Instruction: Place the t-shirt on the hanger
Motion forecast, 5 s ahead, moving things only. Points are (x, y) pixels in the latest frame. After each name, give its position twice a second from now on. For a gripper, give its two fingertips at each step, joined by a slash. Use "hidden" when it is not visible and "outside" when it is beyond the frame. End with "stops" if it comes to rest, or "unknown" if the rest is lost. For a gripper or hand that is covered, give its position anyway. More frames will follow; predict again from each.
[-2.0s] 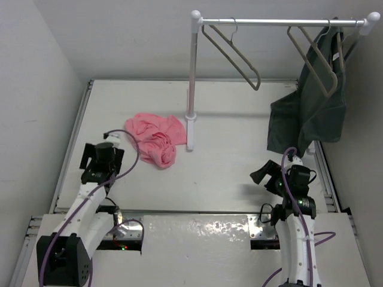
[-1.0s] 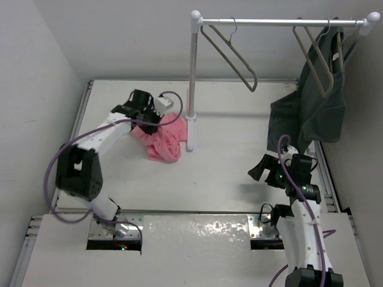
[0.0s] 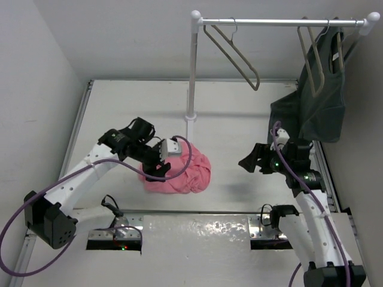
robot's left gripper: (164, 167)/(165, 180) (160, 149)/(168, 159) (159, 172)/(159, 173) (148, 158)/(154, 174) (183, 137)/(190, 151) (195, 143)/(199, 151) (185, 148)/(185, 148) (174, 145)/(174, 145) stops
robot's right gripper: (239, 162)/(254, 162) (214, 179)/(226, 177) (208, 167)/(208, 167) (197, 148)/(197, 148) (199, 137)/(199, 137) (203, 141)/(203, 141) (211, 157)/(227, 146) (212, 99)/(230, 84) (227, 52)/(250, 41) (231, 55)/(235, 53) (234, 55)/(234, 55)

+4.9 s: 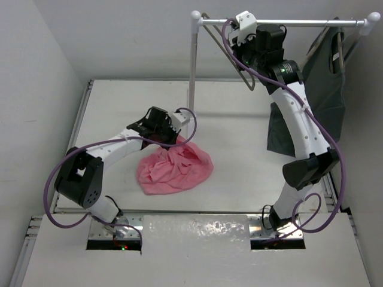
pink t-shirt: (175, 168) (175, 168) (175, 167) (175, 165) (175, 165) (174, 165) (171, 165) (169, 166) (167, 167) stops
taupe hanger with metal hook: (229, 51) (239, 46) (240, 91) (222, 150) (215, 159) (210, 153) (204, 150) (201, 155) (197, 159) (195, 164) (193, 169)
robot's left gripper: (175, 144)/(175, 144) (175, 144)/(175, 144) (177, 140)/(177, 140) (178, 132)/(178, 132) (176, 134)/(176, 134) (177, 137)/(177, 137) (174, 136)/(174, 136) (173, 142)/(173, 142) (174, 150)/(174, 150) (172, 149)/(170, 170) (150, 147)/(155, 155)
robot's right gripper: (233, 55)/(233, 55) (244, 52)/(244, 52) (245, 99)/(245, 99) (224, 164)/(224, 164) (220, 159)/(220, 159) (212, 154)/(212, 154) (205, 151)/(205, 151) (205, 158)/(205, 158) (198, 162)/(198, 162) (199, 172)/(199, 172) (198, 172)/(198, 172)

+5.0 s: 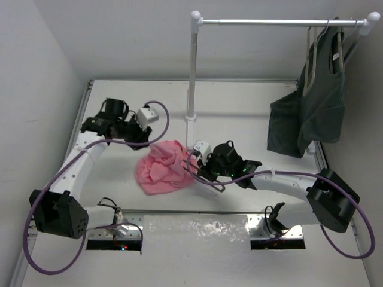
pink t-shirt: (166, 167) (166, 165) (165, 163) (161, 161) (155, 160) (154, 161) stops
taupe hanger with metal hook: (193, 169) (193, 166) (194, 162) (192, 160) (189, 158) (187, 160) (188, 160) (187, 158) (184, 156) (174, 159) (166, 164)
robot's left gripper: (146, 141)/(150, 145) (162, 145)/(167, 159) (163, 150)/(163, 150) (149, 125)/(149, 125) (147, 134)/(147, 140) (152, 124)/(154, 144) (164, 144)/(163, 151) (169, 149)/(167, 156) (165, 147)/(164, 153) (159, 147)/(159, 153) (152, 158)/(151, 164)
robot's right gripper: (198, 173)/(198, 173) (197, 170)/(197, 170) (198, 169)/(198, 169) (192, 160)/(192, 160) (192, 160)/(192, 160) (190, 164)/(190, 164) (191, 164)/(191, 164) (187, 156)/(187, 156) (185, 154)/(185, 154) (184, 163)/(186, 157) (183, 172)/(188, 157)

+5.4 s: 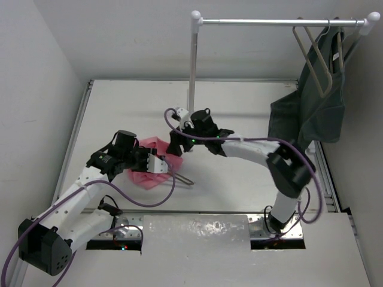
pink t-shirt: (153, 163) (153, 163) (161, 162) (175, 160) (179, 162) (181, 162) (180, 163) (178, 164) stops
taupe hanger with metal hook: (162, 169) (162, 169) (168, 162) (177, 152) (177, 151) (178, 150) (178, 150) (177, 151) (176, 153) stops
robot's left gripper: (152, 157)/(151, 163) (152, 156)/(152, 163) (154, 151)/(154, 158) (157, 142)/(157, 149) (153, 140)/(154, 147) (151, 142)/(152, 148) (150, 147)/(151, 153) (162, 140)/(163, 147) (164, 143)/(165, 149) stops
robot's right gripper: (166, 152)/(173, 145) (151, 160)/(159, 155) (179, 155)/(179, 155) (198, 154)/(198, 154) (209, 157)/(209, 157) (211, 154)/(211, 154) (207, 148)/(207, 148) (189, 149)/(198, 138) (182, 164)/(187, 152) (176, 160)/(179, 152) (181, 153)/(183, 149)

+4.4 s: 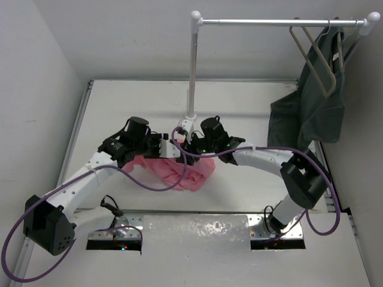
pink t-shirt: (177, 164) (177, 164) (176, 164) (176, 162) (188, 160) (196, 149) (201, 145) (204, 146) (214, 138) (225, 129) (236, 113)
taupe hanger with metal hook: (176, 154) (176, 154) (176, 153) (175, 145) (192, 139) (201, 121) (205, 115) (208, 115) (223, 100) (239, 83) (255, 62)
robot's left gripper: (164, 143)/(164, 150) (164, 143)/(164, 150) (164, 143)/(164, 150) (164, 143)/(164, 147) (148, 119)/(160, 137) (177, 129)/(189, 143) (174, 120)/(187, 132) (185, 129)/(185, 129) (168, 138)/(168, 138) (170, 120)/(182, 133) (165, 114)/(178, 129)
robot's right gripper: (176, 160)/(179, 153) (181, 152)/(183, 148) (177, 157)/(179, 153) (176, 154)/(176, 154) (199, 150)/(199, 150) (211, 129)/(211, 129) (216, 132)/(216, 132) (217, 128)/(217, 128) (233, 126)/(233, 126) (248, 114)/(248, 114) (261, 66)/(261, 66)

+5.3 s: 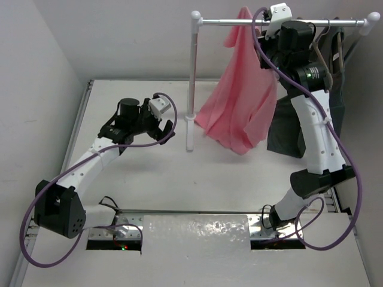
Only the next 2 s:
pink t-shirt: (241, 93) (241, 81) (238, 80) (239, 80) (245, 78)
taupe hanger with metal hook: (261, 43) (254, 37) (252, 42) (251, 47) (251, 47)
robot's left gripper: (161, 119)/(175, 133) (157, 124)/(171, 138) (155, 128)/(169, 142) (144, 130)/(160, 143) (106, 145)/(128, 145)
robot's right gripper: (263, 51)/(263, 51) (257, 44)/(257, 44) (243, 64)/(265, 59) (264, 80)/(293, 68) (238, 171)/(256, 168)

